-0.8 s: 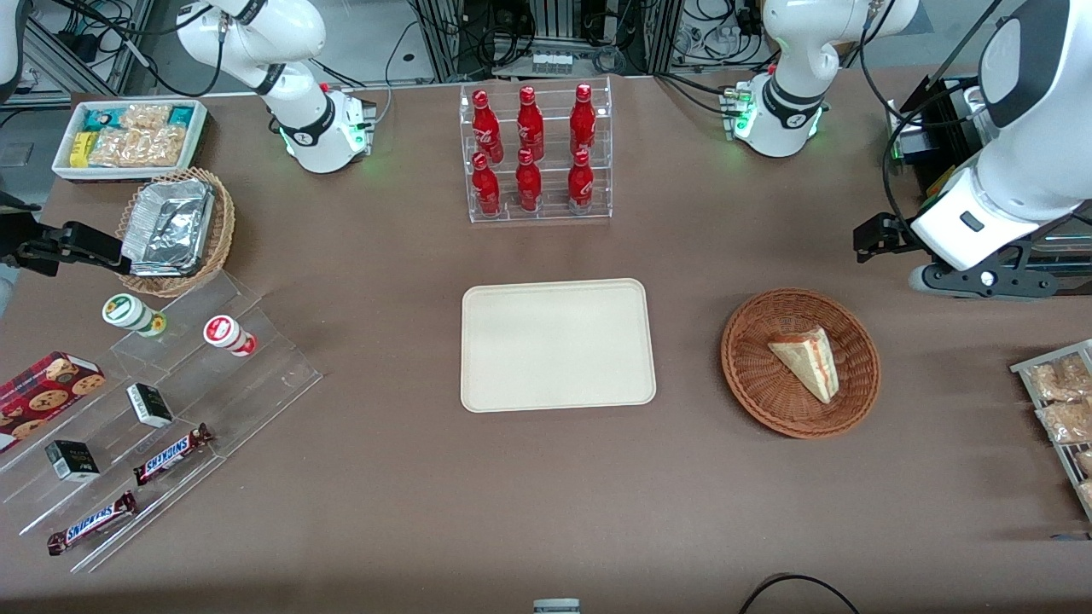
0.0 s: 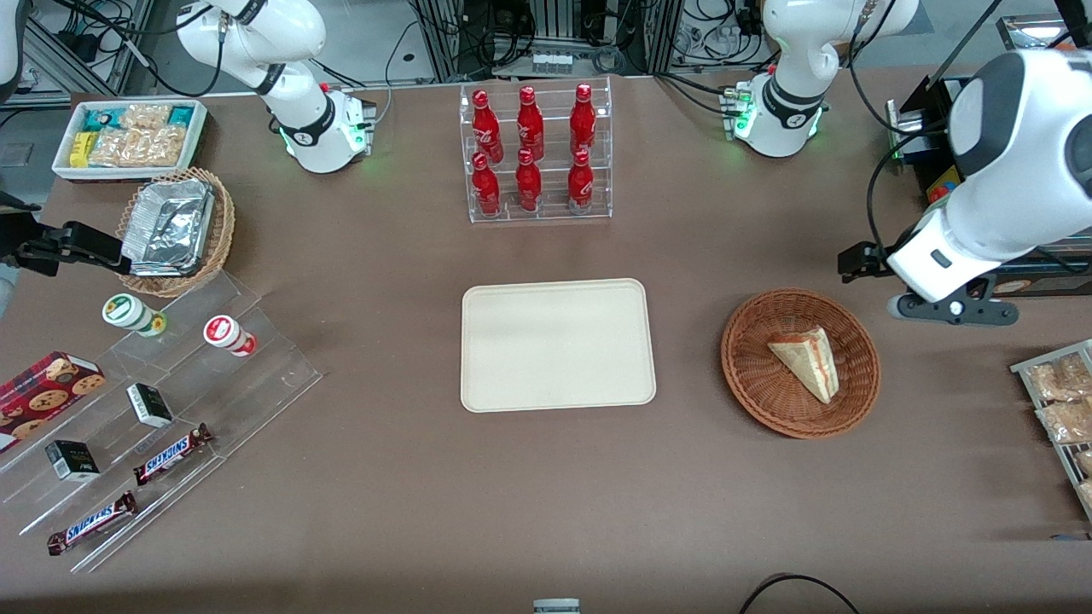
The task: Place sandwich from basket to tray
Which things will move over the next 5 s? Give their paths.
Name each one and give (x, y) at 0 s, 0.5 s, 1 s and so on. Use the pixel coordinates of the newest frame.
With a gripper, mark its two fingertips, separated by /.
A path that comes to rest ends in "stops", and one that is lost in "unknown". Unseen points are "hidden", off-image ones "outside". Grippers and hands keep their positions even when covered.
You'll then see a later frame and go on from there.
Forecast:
triangular sandwich: (809, 362) (809, 362) (809, 362) (809, 362) (809, 362) (809, 362) (809, 362) (821, 359) (750, 359) (673, 359) (614, 353)
gripper: (846, 278)/(909, 283) (816, 305)/(872, 309) (815, 322)/(864, 312) (811, 345)/(845, 315) (802, 354)/(834, 325) (796, 359)/(825, 330) (802, 353)/(813, 341) (820, 344)/(827, 339) (751, 341)/(759, 338) (664, 336)/(673, 335) (577, 326)/(585, 324)

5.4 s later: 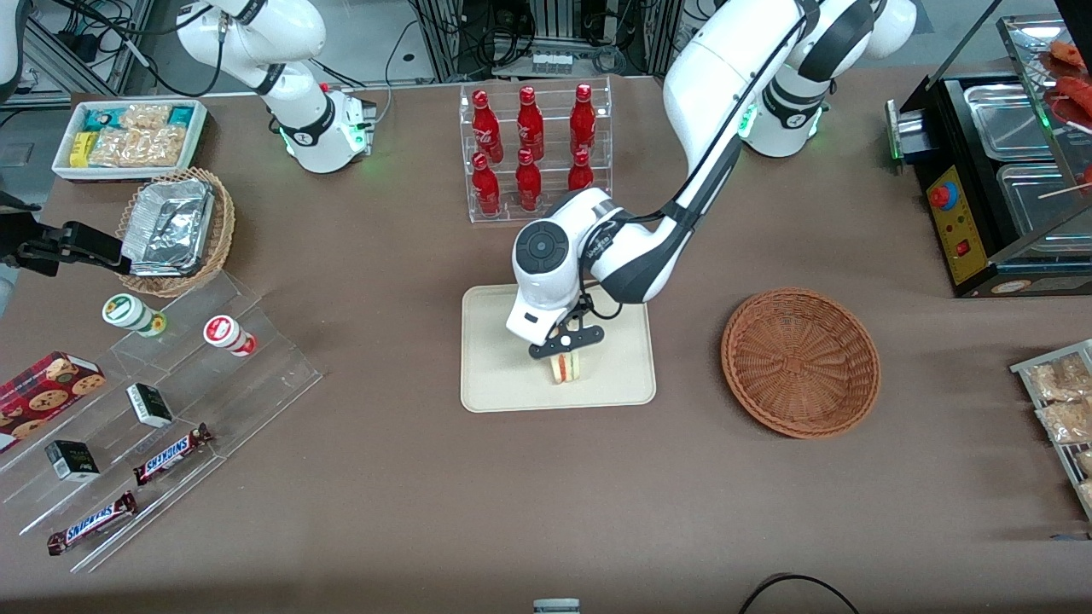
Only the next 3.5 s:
gripper: (556, 327)/(563, 325) (556, 326)/(563, 323) (548, 331)/(565, 324) (549, 344)/(594, 323) (618, 350)/(671, 334) (729, 339)/(788, 333) (823, 300)/(884, 304) (855, 267)/(919, 277)

